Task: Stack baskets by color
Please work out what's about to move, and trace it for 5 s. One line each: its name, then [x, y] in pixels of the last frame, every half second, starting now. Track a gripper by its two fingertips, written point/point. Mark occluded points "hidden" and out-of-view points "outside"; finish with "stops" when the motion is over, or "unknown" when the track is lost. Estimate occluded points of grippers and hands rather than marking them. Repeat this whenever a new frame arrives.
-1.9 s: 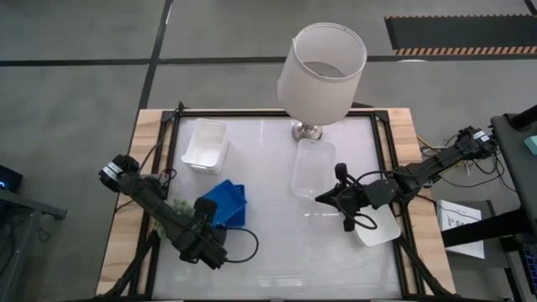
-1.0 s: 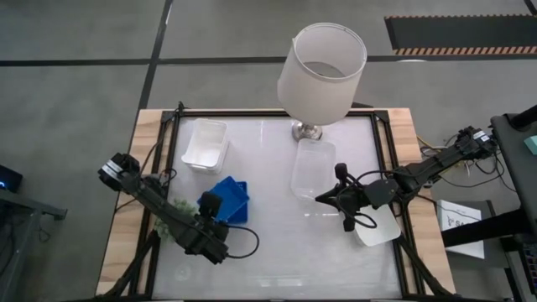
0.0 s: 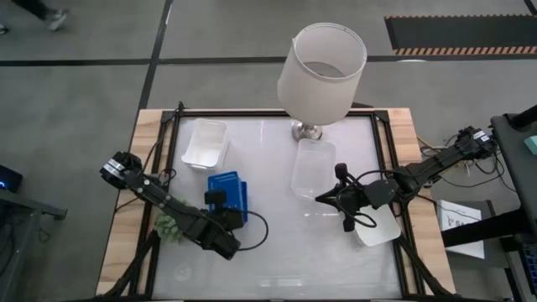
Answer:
white plastic basket: [373, 217] [373, 217] [373, 217] [373, 217] [373, 217] [373, 217] [373, 217] [371, 220] [368, 225] [366, 231] [333, 215]
robot's left gripper: [233, 217]/[233, 217] [232, 217]/[232, 220] [233, 216]/[233, 225] [244, 210]/[246, 220] [244, 209]/[246, 218] [232, 189]/[237, 197] [215, 168]/[221, 175] [213, 166]/[220, 173] [212, 165]/[219, 173] [218, 175]/[222, 185] [210, 178]/[211, 189]
robot's right gripper: [315, 199]/[315, 199] [315, 199]/[315, 199] [314, 203]/[314, 203] [308, 209]/[308, 209] [310, 213]/[310, 213] [321, 220]/[321, 216] [364, 238]/[364, 229] [389, 252]/[387, 243] [380, 247]/[380, 246] [376, 260]/[376, 260] [353, 273]/[353, 273]

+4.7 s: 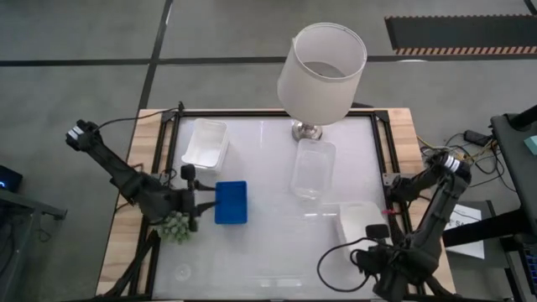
white plastic basket: [364, 232] [312, 203] [262, 170] [223, 131] [204, 130] [202, 135] [202, 140] stops
robot's left gripper: [220, 189]/[220, 199] [201, 170]/[204, 181] [185, 146]/[188, 155] [180, 149]/[182, 159] [177, 147]/[179, 156] [176, 145]/[178, 155] [176, 145]/[178, 155] [176, 145]/[178, 155] [180, 142]/[183, 150] [201, 154]/[204, 159] [220, 175]/[221, 178]
robot's right gripper: [370, 262]/[370, 262] [331, 266]/[331, 266] [269, 200]/[269, 200] [230, 153]/[230, 153] [211, 153]/[211, 153] [207, 157]/[207, 157] [207, 155]/[208, 154] [208, 158]/[209, 150] [228, 171]/[228, 163] [260, 203]/[259, 198] [273, 216]/[272, 211]

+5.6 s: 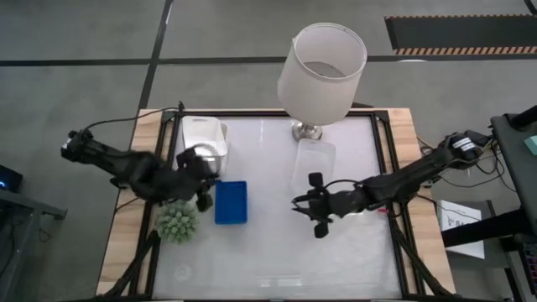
white plastic basket: [205, 141] [204, 141] [204, 141] [204, 141] [206, 136] [210, 127] [214, 134] [212, 137] [210, 141] [208, 144] [207, 145]
robot's left gripper: [220, 177]/[221, 180] [211, 166]/[211, 171] [210, 152]/[210, 165] [210, 151]/[210, 160] [209, 155]/[209, 156] [209, 148]/[209, 148] [206, 155]/[206, 155] [200, 157]/[200, 157] [201, 159]/[201, 159] [202, 158]/[202, 161] [227, 173]/[227, 180]

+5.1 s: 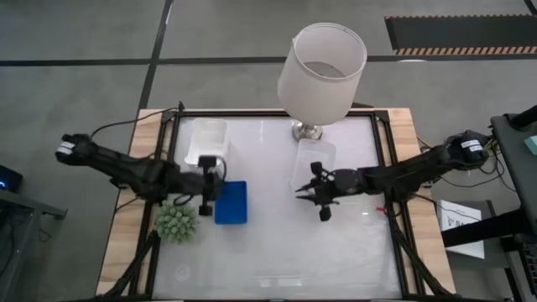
robot's left gripper: [230, 182]/[230, 188] [222, 185]/[222, 186] [208, 176]/[208, 176] [209, 173]/[209, 173] [210, 172]/[210, 172] stops
robot's right gripper: [294, 197]/[293, 193] [308, 186]/[307, 184] [330, 175]/[330, 174] [346, 170]/[346, 169] [345, 174]/[345, 173] [343, 170]/[343, 169] [339, 173]/[339, 172] stops

